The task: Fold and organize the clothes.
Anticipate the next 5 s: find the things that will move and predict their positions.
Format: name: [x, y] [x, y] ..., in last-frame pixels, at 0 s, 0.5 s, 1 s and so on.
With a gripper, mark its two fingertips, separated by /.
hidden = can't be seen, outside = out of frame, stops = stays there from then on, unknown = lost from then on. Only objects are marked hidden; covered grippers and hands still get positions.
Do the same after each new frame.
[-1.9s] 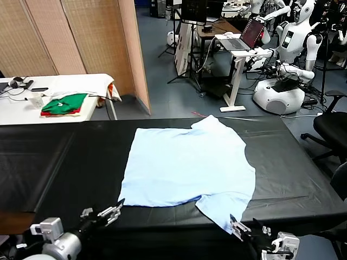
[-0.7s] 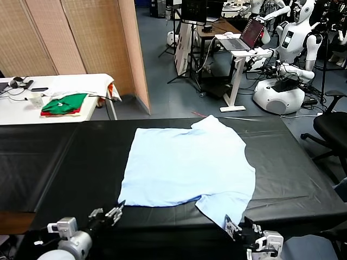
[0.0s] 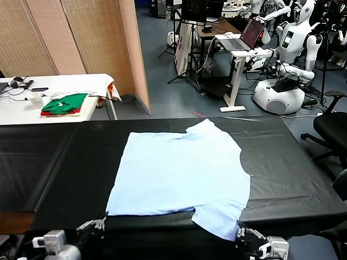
light blue T-shirt: [183, 175] [182, 169] [182, 165] [182, 161] [182, 158] [182, 158] [182, 158] [181, 158] [179, 165] [175, 174] [171, 180]
robot's left gripper: [108, 212]/[110, 212] [108, 196]/[110, 196] [113, 174]/[114, 174] [118, 165]/[120, 165] [121, 161]/[127, 161] [112, 176]/[133, 177] [113, 186]/[133, 186] [121, 188]/[127, 188] [113, 189]/[115, 189] [106, 205]/[108, 206] [91, 213]/[106, 214]
robot's right gripper: [237, 221]/[235, 221] [239, 186]/[237, 185] [234, 159]/[232, 160] [232, 154]/[230, 154] [237, 160]/[220, 161] [253, 174]/[232, 175] [249, 179]/[228, 181] [238, 180]/[235, 180] [241, 188]/[239, 188] [241, 199]/[239, 200] [252, 198]/[230, 203]

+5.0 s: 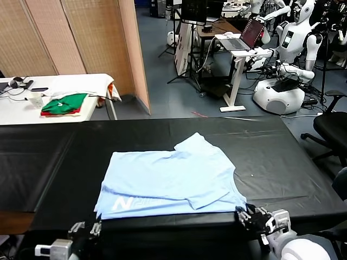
light blue T-shirt: [171, 180] [171, 180] [171, 180] [171, 180] [171, 180] [171, 180] [171, 179] [171, 179] [170, 185] [170, 191] [170, 192]
robot's left gripper: [93, 212]/[105, 213] [81, 190]/[107, 190] [98, 159]/[118, 158] [108, 150]/[125, 149] [108, 151]/[125, 150] [112, 154]/[124, 153] [118, 152]/[119, 152] [112, 151]/[114, 151] [105, 162]/[107, 162] [105, 181]/[107, 182] [106, 190]/[108, 190]
robot's right gripper: [252, 199]/[230, 204] [252, 171]/[230, 175] [231, 143]/[212, 147] [222, 135]/[205, 139] [219, 136]/[202, 140] [210, 141]/[206, 142] [209, 134]/[207, 134] [216, 135]/[215, 135] [228, 148]/[226, 148] [228, 171]/[226, 172] [228, 177]/[223, 179]

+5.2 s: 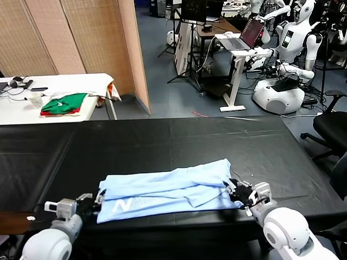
light blue T-shirt: [170, 192] [170, 192] [170, 192] [170, 190] [170, 187] [170, 185] [170, 185] [169, 185] [159, 185] [141, 184] [150, 183]
robot's left gripper: [103, 188]/[109, 189] [99, 176]/[120, 179] [103, 176]/[123, 176] [110, 177]/[117, 178] [115, 165]/[117, 166] [99, 166]/[119, 166] [98, 179]/[118, 176] [107, 183]/[114, 182] [103, 182]/[105, 182] [71, 170]/[74, 171] [119, 171]/[121, 171]
robot's right gripper: [234, 173]/[219, 178] [243, 158]/[223, 161] [236, 157]/[217, 157] [225, 158]/[223, 158] [229, 156]/[221, 156] [247, 153]/[227, 153] [252, 155]/[231, 155] [250, 155]/[230, 154] [251, 154]/[230, 154] [246, 153]/[226, 153] [252, 158]/[231, 158]

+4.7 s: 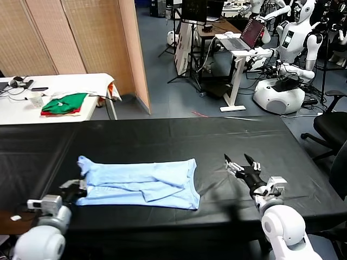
light blue T-shirt: [138, 184] [158, 183] [163, 183] [165, 183] [165, 184] [165, 184] [165, 184] [162, 183] [137, 180] [79, 169] [92, 172]
robot's left gripper: [81, 170]/[84, 170] [143, 169]/[145, 169] [176, 167]/[178, 167] [184, 170]/[187, 170] [176, 170]/[194, 167] [131, 166]/[150, 165] [127, 175]/[143, 170] [134, 177]/[144, 173] [123, 171]/[126, 171] [65, 150]/[68, 150] [98, 159]/[101, 159]
robot's right gripper: [245, 152]/[225, 152] [256, 164]/[235, 163] [259, 167]/[238, 166] [256, 166]/[235, 166] [243, 166]/[222, 168] [224, 163]/[203, 167] [221, 164]/[201, 168] [221, 164]/[200, 168] [226, 162]/[205, 166] [228, 164]/[208, 167] [226, 166]/[205, 169]

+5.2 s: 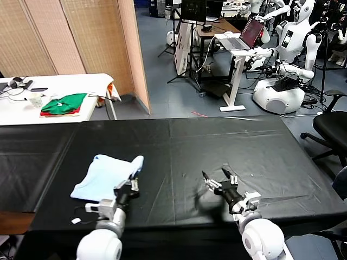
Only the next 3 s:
light blue T-shirt: [106, 178] [116, 183] [116, 183] [130, 181] [167, 171] stops
robot's left gripper: [126, 167]/[129, 168] [131, 163]/[153, 165] [109, 162]/[133, 164] [101, 167]/[126, 168] [101, 169]/[126, 169] [102, 174]/[126, 173] [99, 188]/[124, 188]
robot's right gripper: [223, 166]/[203, 169] [195, 177]/[177, 180] [159, 185]/[141, 189] [149, 186]/[147, 186] [192, 163]/[189, 164] [219, 166]/[200, 170] [242, 171]/[219, 174]

